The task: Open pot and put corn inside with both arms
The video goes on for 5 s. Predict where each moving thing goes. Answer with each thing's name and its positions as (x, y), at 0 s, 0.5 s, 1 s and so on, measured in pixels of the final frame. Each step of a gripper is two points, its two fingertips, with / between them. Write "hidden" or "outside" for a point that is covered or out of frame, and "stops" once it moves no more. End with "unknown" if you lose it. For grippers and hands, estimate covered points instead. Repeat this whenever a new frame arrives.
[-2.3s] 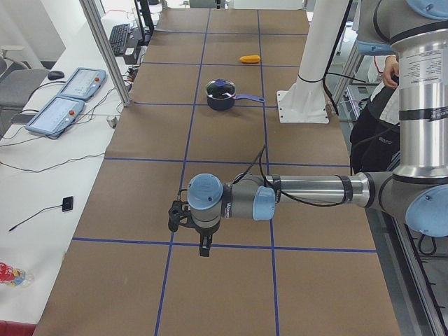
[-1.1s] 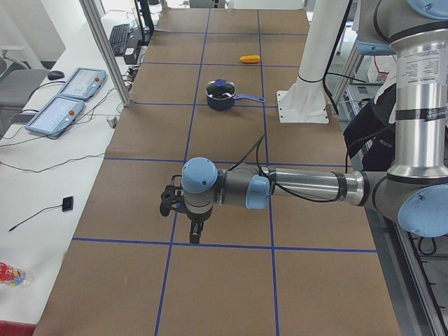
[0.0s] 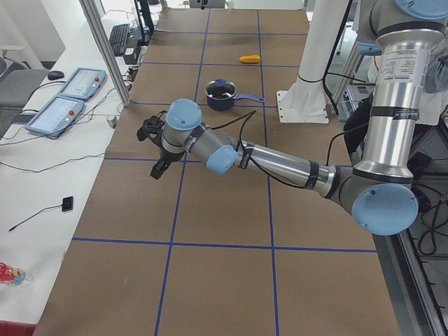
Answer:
glass lid with blue knob: (221, 88) (221, 88) (221, 88) (221, 88) (221, 88) (221, 88) (221, 88) (221, 88) (221, 90) (221, 99) (221, 108)
robot's left gripper: (158, 176)/(173, 158) (173, 132)/(182, 115) (199, 103)/(203, 90) (216, 88)/(218, 77) (220, 88)/(221, 77) (221, 89)/(222, 79) (221, 90)/(222, 81) (220, 90)/(221, 82) (220, 89)/(221, 82) (222, 84)/(223, 76) (221, 91)/(224, 84)

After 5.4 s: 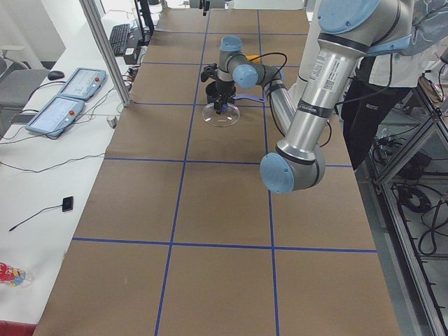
glass lid with blue knob: (221, 114) (223, 145) (225, 176) (227, 197) stops
robot's left gripper: (218, 113)/(224, 105) (218, 161)/(226, 152) (223, 195)/(231, 185) (224, 198)/(232, 187) (219, 197)/(230, 182) (208, 200)/(220, 183) (182, 214)/(197, 195) (180, 230)/(196, 209) stops
robot's right gripper: (204, 16)/(201, 10) (205, 16)/(201, 10) (205, 16)/(201, 10) (205, 16)/(201, 10) (205, 16)/(201, 10) (206, 20)/(203, 14) (217, 31)/(215, 26) (232, 47)/(231, 40) (245, 56)/(244, 49) (250, 63)/(249, 55) (250, 63)/(249, 60)

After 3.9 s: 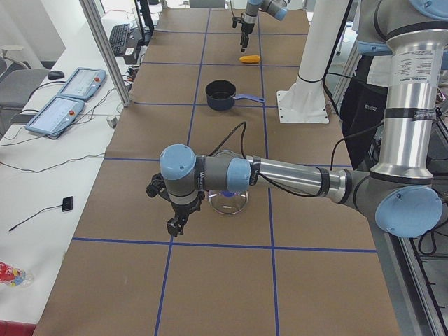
yellow corn cob: (250, 60) (250, 60) (249, 60) (246, 62) (235, 69) (224, 76) (220, 83) (218, 89) (220, 90) (220, 92) (219, 94)
robot's left gripper: (181, 232)/(197, 211) (180, 231)/(196, 210) (181, 231)/(197, 210) (183, 233)/(199, 211) (184, 235)/(200, 213) (192, 238)/(198, 213) (195, 240)/(199, 214) stops
robot's right gripper: (243, 54)/(242, 47) (249, 62)/(249, 55) (250, 63)/(249, 59) (245, 62)/(245, 59) (229, 72)/(228, 69) (223, 78)/(223, 74) (216, 91)/(217, 87) (216, 93)/(217, 88) (219, 95)/(220, 90) (217, 94)/(219, 84) (205, 74)/(206, 65)

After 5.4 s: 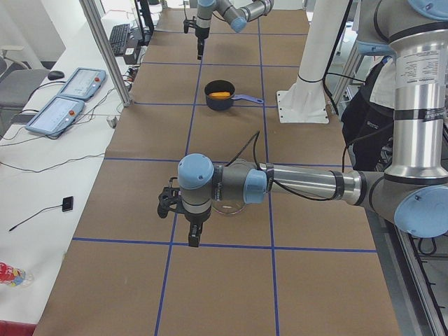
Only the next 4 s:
robot's left gripper: (197, 243)/(202, 218) (202, 247)/(207, 221) (206, 249)/(210, 224) (208, 250)/(211, 225) stops
robot's right gripper: (197, 54)/(196, 46) (199, 29)/(196, 21) (216, 12)/(213, 5) (227, 4)/outside stops

